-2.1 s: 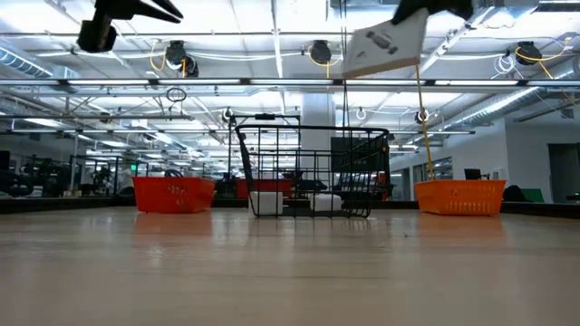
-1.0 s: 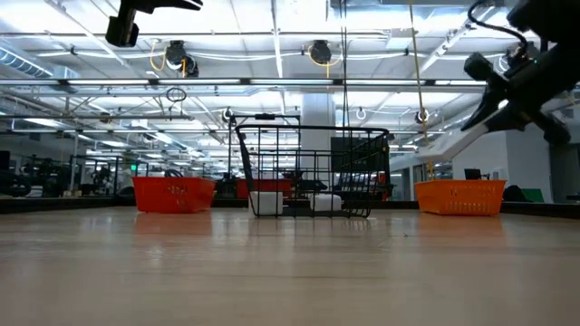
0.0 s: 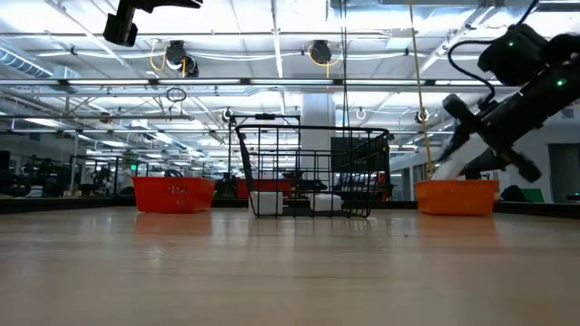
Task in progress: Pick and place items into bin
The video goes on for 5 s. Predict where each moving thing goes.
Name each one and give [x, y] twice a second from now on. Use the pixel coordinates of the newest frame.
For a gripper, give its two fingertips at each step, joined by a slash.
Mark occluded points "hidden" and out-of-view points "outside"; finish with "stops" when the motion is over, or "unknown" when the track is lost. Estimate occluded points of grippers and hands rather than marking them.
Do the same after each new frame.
white flat box: [456, 168] [439, 176] [430, 179] [430, 179] [430, 179] [430, 179] [430, 179] hidden hidden hidden hidden
robot's left gripper: [203, 6]/[204, 2] [202, 5]/[203, 1] [202, 6]/[203, 2] [201, 11]/[202, 7] [200, 10]/[202, 6] [204, 18]/[205, 15] [203, 15]/[205, 12] [204, 16]/[205, 13] [191, 7]/[192, 3] [190, 34]/[191, 31] [164, 94]/[163, 90]
robot's right gripper: [441, 158]/[454, 170] [431, 145]/[446, 164] [453, 101]/[462, 114] [393, 95]/[395, 100] [399, 143]/[399, 143] [405, 113]/[405, 113] [392, 142]/[392, 142] [405, 123]/[405, 123] [407, 33]/[407, 33] outside outside

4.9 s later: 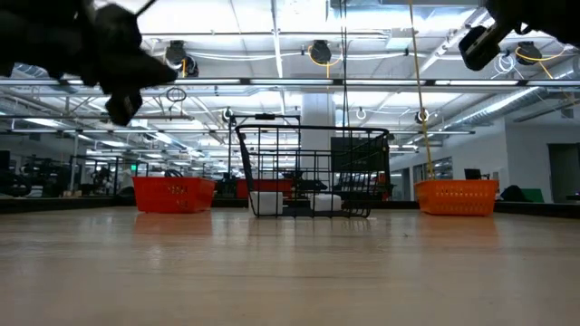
robot's left gripper: [179, 73]/[178, 69] [163, 66]/[162, 63] [164, 55]/[163, 52] [154, 68]/[152, 65] [143, 66]/[141, 64] [141, 69]/[139, 67] stops
robot's right gripper: outside [449, 35]/[449, 35] [459, 47]/[459, 47] [469, 57]/[469, 57] [469, 66]/[469, 66] stops

